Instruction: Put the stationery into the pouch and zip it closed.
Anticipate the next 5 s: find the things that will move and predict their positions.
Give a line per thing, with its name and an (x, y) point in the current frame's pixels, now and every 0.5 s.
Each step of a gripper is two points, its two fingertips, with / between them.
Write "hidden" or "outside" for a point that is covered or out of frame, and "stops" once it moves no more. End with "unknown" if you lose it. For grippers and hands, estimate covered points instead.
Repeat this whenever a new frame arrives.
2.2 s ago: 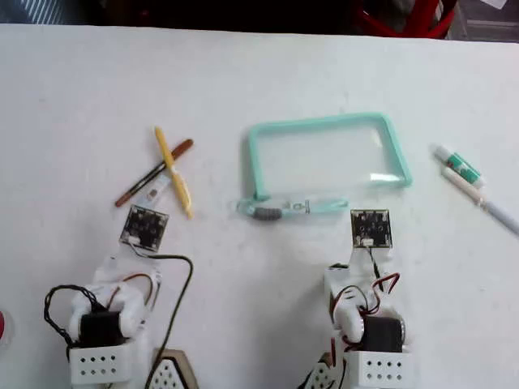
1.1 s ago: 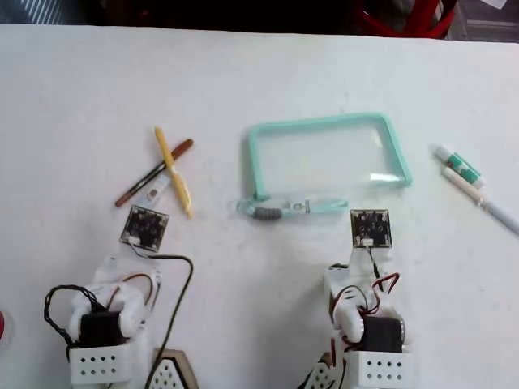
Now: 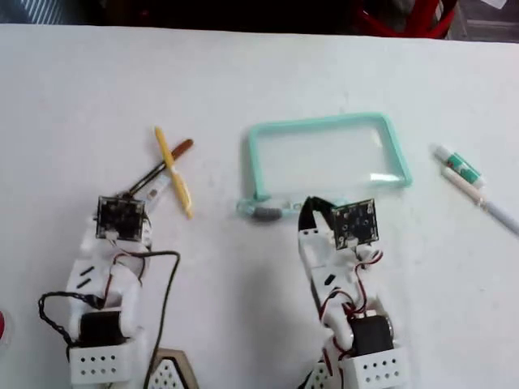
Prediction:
clear pouch with teal zipper: (328, 157) (328, 157) (328, 157) (328, 157) (328, 157) (328, 157) (317, 159) (289, 164) (271, 169) (288, 175) (296, 174)
left gripper: (122, 194)/(129, 194) (123, 195)/(130, 197) (123, 195)/(131, 198) (123, 195)/(131, 198) (123, 195)/(131, 198) (123, 195)/(131, 198) (130, 193)/(163, 195) (150, 186)/(204, 192) (170, 174)/(226, 187) (185, 172)/(241, 189) (217, 182)/(268, 203)
right gripper: (308, 198)/(315, 197) (291, 214)/(302, 204) (266, 221)/(279, 204) (248, 216)/(260, 197) (258, 214)/(265, 200) (261, 211)/(265, 203) (254, 181)/(260, 174) (255, 152)/(263, 145) (281, 137)/(289, 131) (301, 145)/(309, 139) (321, 139)/(329, 133)

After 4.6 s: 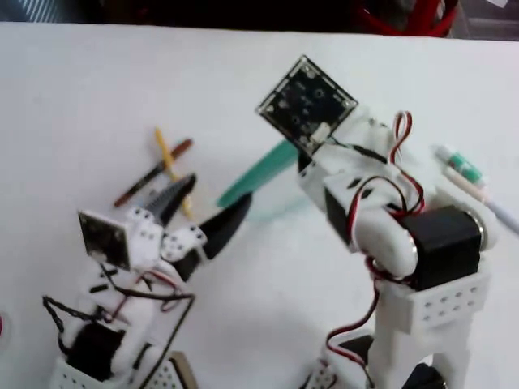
clear pouch with teal zipper: (289, 177) (298, 173) (310, 170) (325, 160) (337, 152) (333, 151) (323, 152) (317, 152) (314, 152) (305, 143) (298, 134)
left gripper: (195, 174)/(252, 193) (222, 184)/(272, 206) (257, 190)/(278, 200) (277, 183)/(293, 191) (293, 176)/(315, 188) (294, 171)/(318, 184) (288, 167)/(303, 173) (283, 166)/(293, 169) (278, 165)/(286, 169) stops
right gripper: (301, 150)/(309, 143) (326, 136)/(334, 130) (341, 137)/(349, 131) (358, 134)/(366, 130) (375, 131)/(383, 127) (372, 126)/(380, 122) (356, 122)/(364, 118) (331, 147)/(339, 142) (301, 193)/(308, 186) (274, 230)/(283, 212) (297, 219)/(336, 175)

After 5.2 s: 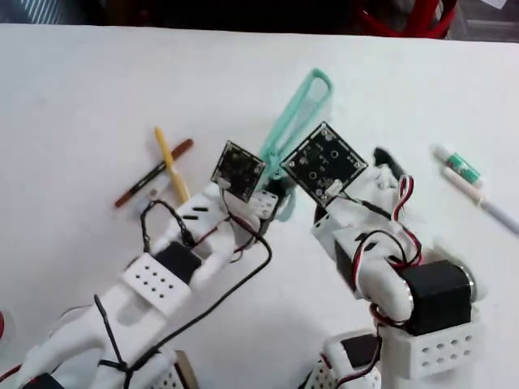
clear pouch with teal zipper: (296, 133) (299, 140) (298, 137) (289, 126) stops
pink and lavender pen: (484, 203) (484, 203) (484, 203) (484, 203) (478, 206) (483, 174) (409, 173) (361, 104) (334, 50) (319, 59) (303, 67)
left gripper: (275, 168)/(285, 172) (265, 171)/(272, 175) (257, 172)/(264, 177) (248, 169)/(255, 173) stops
right gripper: (319, 204)/(377, 148) (430, 190)/(470, 161) (477, 200)/(503, 184) (474, 207)/(491, 194) (474, 210)/(481, 202) (474, 175)/(482, 168) (398, 171)/(406, 165) (342, 87)/(362, 83) (323, 6)/(343, 12) (308, 19)/(328, 24) (294, 32)/(313, 35)

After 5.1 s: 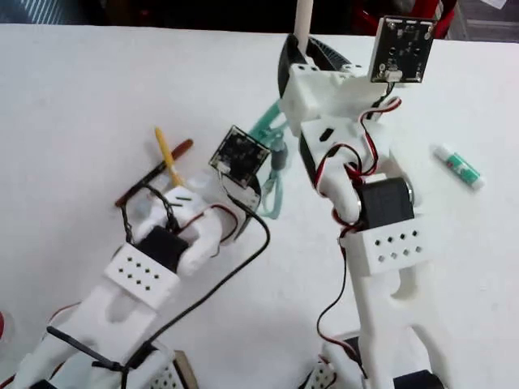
clear pouch with teal zipper: (286, 124) (278, 121) (273, 118) stops
pink and lavender pen: (300, 69) (302, 82) hidden hidden hidden hidden hidden hidden hidden hidden hidden
green and white glue stick: (459, 167) (459, 167) (459, 167) hidden hidden hidden hidden hidden (362, 102) (331, 72) (299, 42)
right gripper: (291, 34)/(310, 37) (301, 58)/(337, 64) (364, 81)/(419, 90) (442, 124)/(484, 127) (448, 159)/(481, 156) (444, 161)/(469, 155) (442, 157)/(459, 151) (420, 121)/(437, 115) (349, 99)/(368, 91) (316, 64)/(340, 58) (283, 29)/(312, 26)

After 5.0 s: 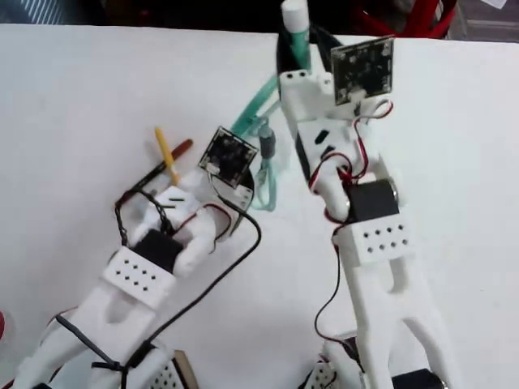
green and white glue stick: (299, 42) (285, 42) (286, 46) (309, 51) hidden hidden hidden hidden (349, 81) (353, 88) (361, 100)
right gripper: (283, 29)/(312, 26) (270, 31)/(296, 27) (271, 35)/(296, 32) (284, 56)/(338, 50) (307, 73)/(350, 68) (329, 90)/(363, 86) (352, 108)/(375, 104) (348, 99)/(369, 95) (344, 90)/(362, 86) (346, 97)/(366, 93) (351, 116)/(375, 111)

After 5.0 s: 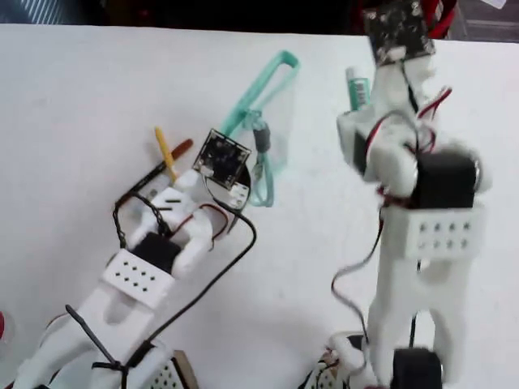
green and white glue stick: (361, 100) (293, 42) (277, 43) (269, 38) (279, 61) (284, 68) (287, 70) (290, 72) (285, 53) hidden hidden
right gripper: (351, 116)/(375, 111) (278, 49)/(307, 36) (264, 46)/(289, 36) (257, 41)/(282, 32) (267, 65)/(291, 55) (269, 67)/(294, 58) (269, 63)/(295, 57) (270, 60)/(297, 55) (268, 55)/(297, 48) (277, 54)/(316, 46) (298, 46)/(339, 44)

